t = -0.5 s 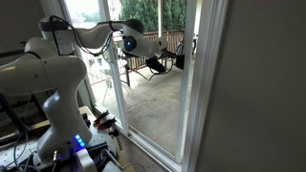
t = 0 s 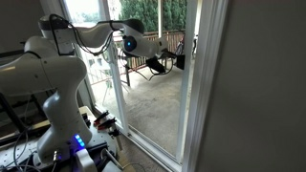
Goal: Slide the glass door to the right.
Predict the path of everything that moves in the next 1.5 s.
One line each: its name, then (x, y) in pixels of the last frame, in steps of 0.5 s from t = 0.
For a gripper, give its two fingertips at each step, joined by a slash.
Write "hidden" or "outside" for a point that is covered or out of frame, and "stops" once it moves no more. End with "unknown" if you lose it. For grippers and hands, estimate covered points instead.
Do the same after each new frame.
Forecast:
white-framed sliding glass door: (149, 73) (151, 74) (154, 75) (155, 75)
gripper: (176, 57)/(176, 57) (190, 58)/(190, 58) (190, 59)/(190, 59) (183, 63)/(183, 63)

